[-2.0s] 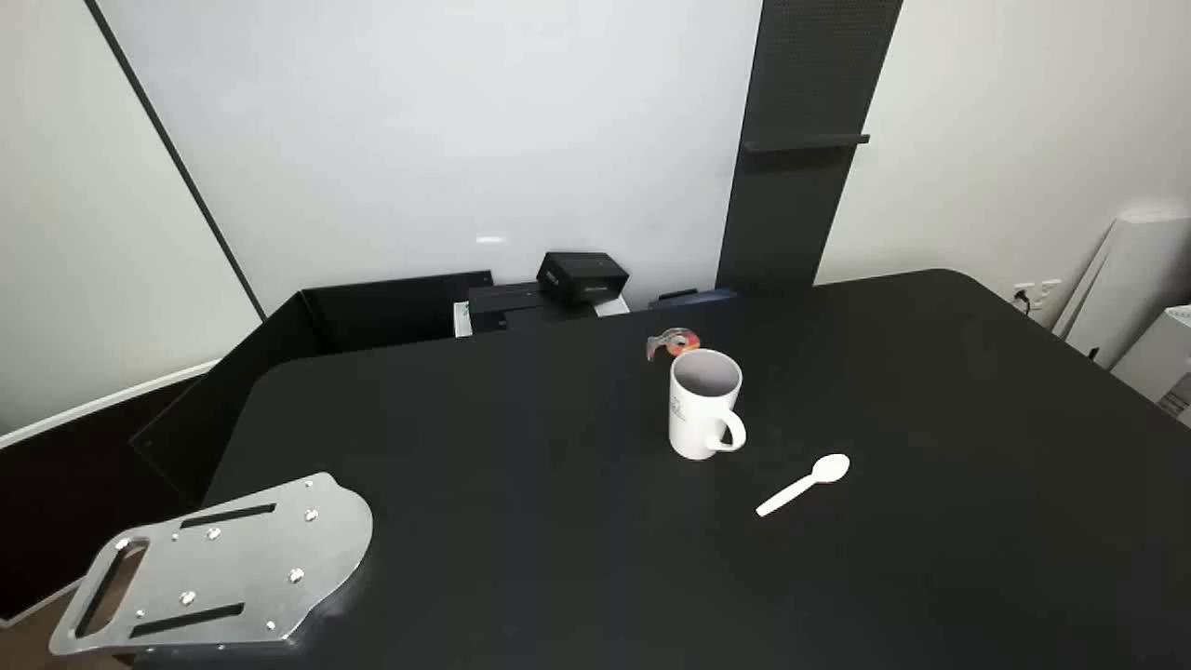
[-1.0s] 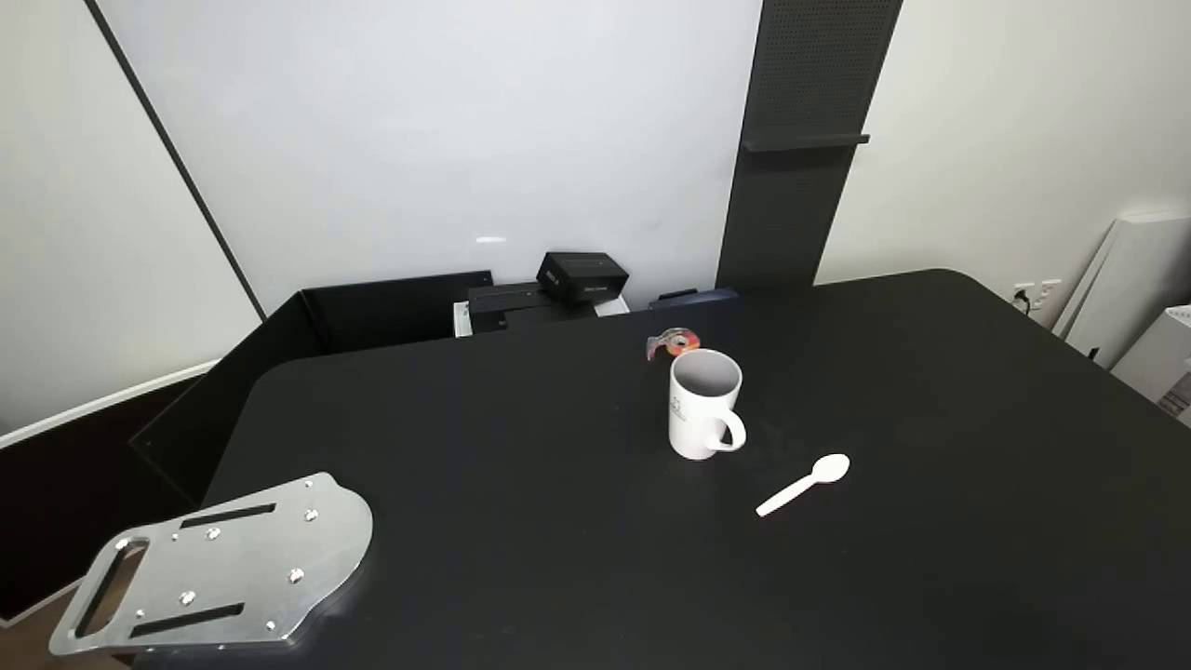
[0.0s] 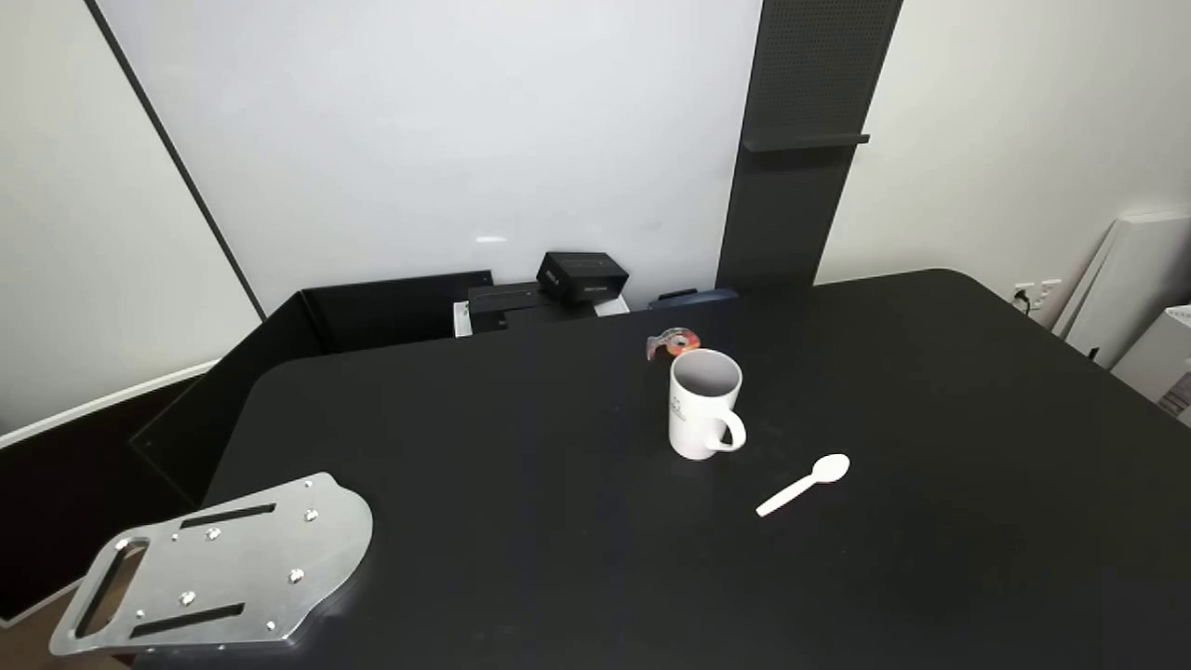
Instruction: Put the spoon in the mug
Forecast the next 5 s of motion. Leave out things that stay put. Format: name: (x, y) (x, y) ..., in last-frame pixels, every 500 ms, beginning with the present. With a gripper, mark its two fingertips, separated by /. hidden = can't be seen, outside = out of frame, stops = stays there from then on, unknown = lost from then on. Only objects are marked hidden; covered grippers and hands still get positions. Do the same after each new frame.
gripper: outside outside/(1152, 356) (1143, 347)/(1040, 358) (1049, 372)/(940, 354) (948, 375)/(859, 339) (910, 384)/(832, 344) (910, 381)/(833, 341) (906, 396)/(828, 358) (883, 413)/(811, 373) (868, 439)/(799, 400) (851, 460)/(784, 422)

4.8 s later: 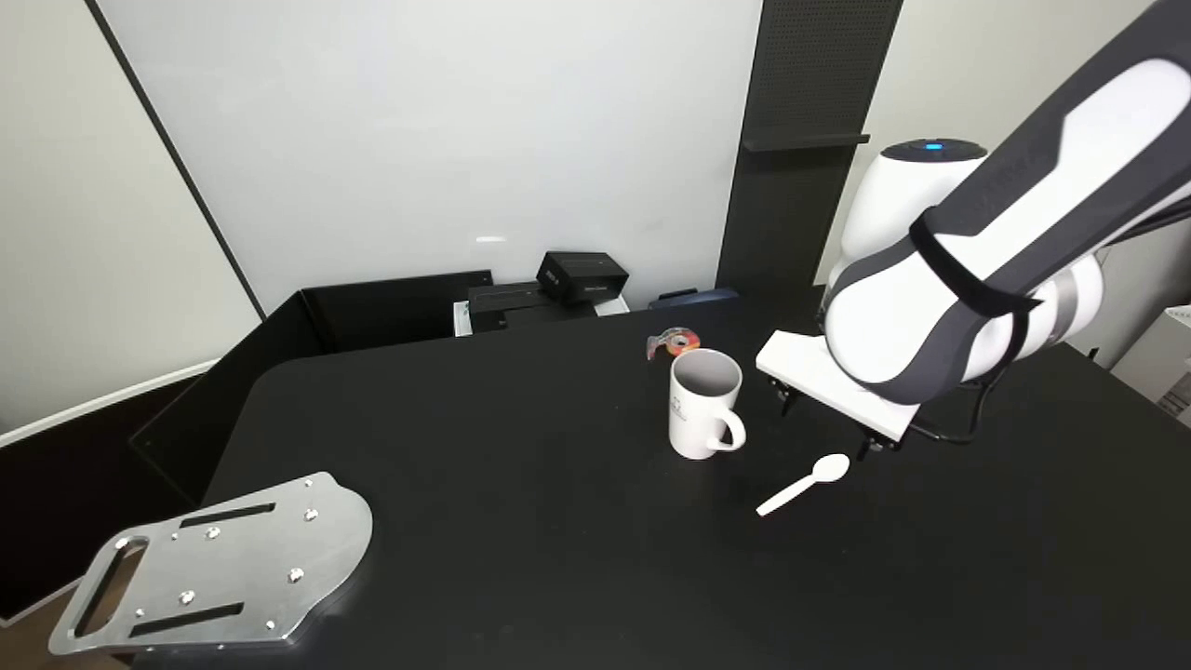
white plastic spoon: (804, 484) (804, 484) (804, 484) (804, 484) (810, 457) (816, 429) (823, 400) (805, 364) (787, 328) (767, 301) (742, 309)
gripper: (858, 451)/(791, 413) (839, 472)/(774, 433) (832, 490)/(770, 449) (833, 498)/(773, 457) (809, 484)/(780, 463) (809, 461)/(799, 454) (827, 404)/(818, 397) (813, 355)/(804, 349) (791, 313)/(781, 307) (778, 294)/(768, 289) (755, 294)/(744, 290)

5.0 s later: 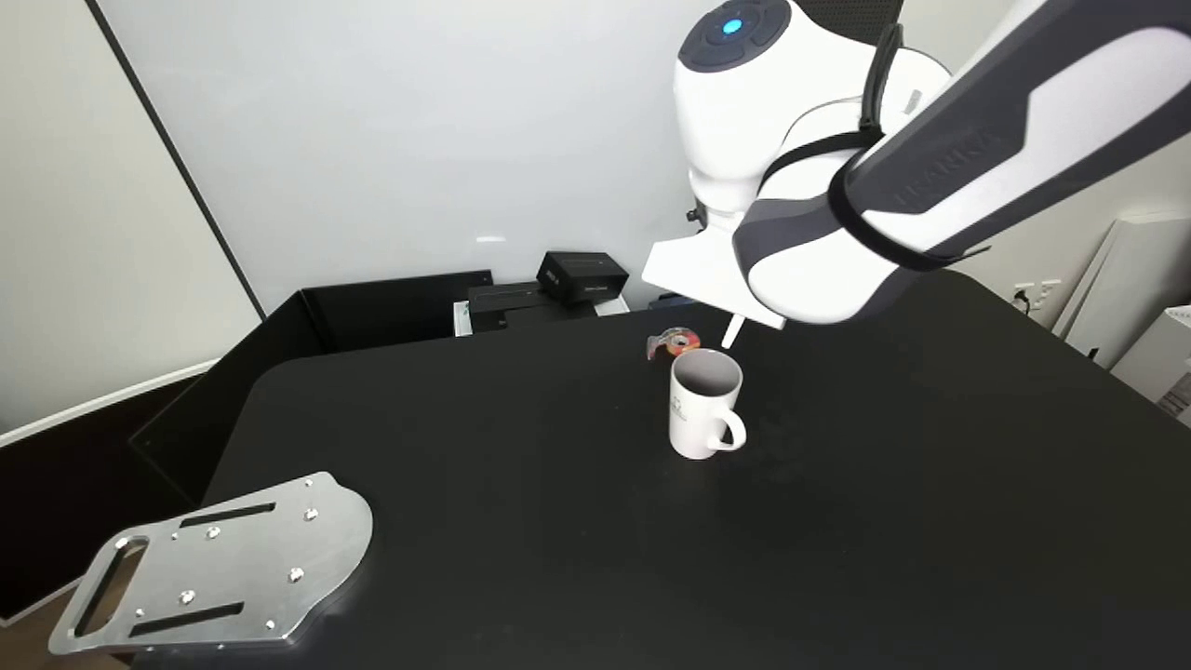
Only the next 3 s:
white plastic spoon: (742, 309) (730, 330) (731, 365) hidden hidden (702, 391) (702, 391)
gripper: (755, 294)/(744, 290) (742, 306)/(731, 303) (746, 331)/(735, 328) (725, 355)/(713, 353) (737, 361)/(692, 352) (755, 329)/(686, 312) (788, 308)/(714, 297)

